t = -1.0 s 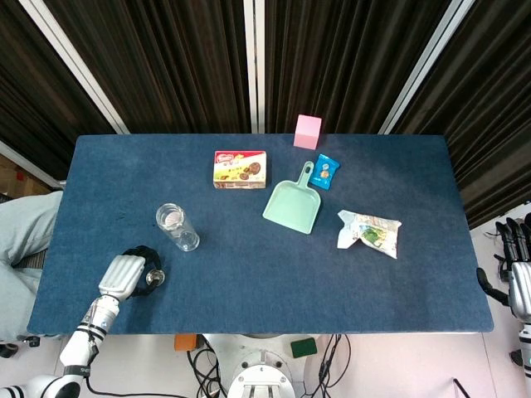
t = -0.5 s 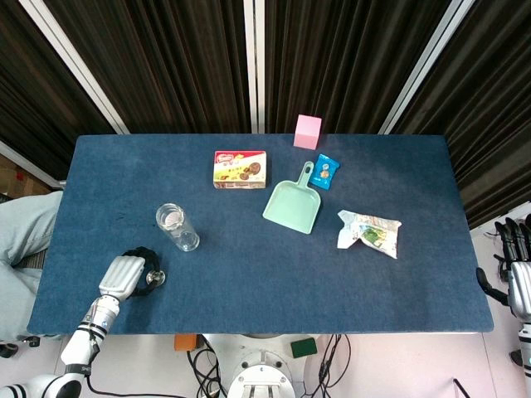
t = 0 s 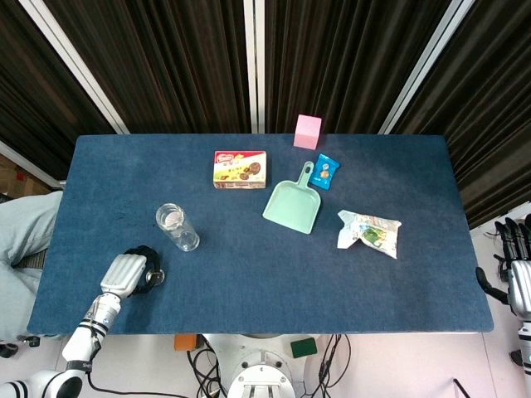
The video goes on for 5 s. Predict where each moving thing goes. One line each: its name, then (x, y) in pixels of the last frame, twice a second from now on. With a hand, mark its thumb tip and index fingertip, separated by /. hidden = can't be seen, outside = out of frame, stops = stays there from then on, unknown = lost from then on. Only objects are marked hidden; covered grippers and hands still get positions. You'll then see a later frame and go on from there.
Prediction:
small round metal tea strainer: (155, 277) (154, 277) (150, 273) (127, 257) (99, 226) (129, 212) (152, 213) (164, 215) (169, 216) stops
left robot hand: (156, 279)/(157, 269) (155, 278)/(156, 269) (149, 274)/(151, 265) (124, 259)/(126, 249) (95, 228)/(98, 218) (126, 212)/(129, 203) (150, 213)/(154, 204) (161, 214)/(165, 206) (166, 217)/(169, 208) (168, 217)/(180, 194) (162, 218)/(176, 178)

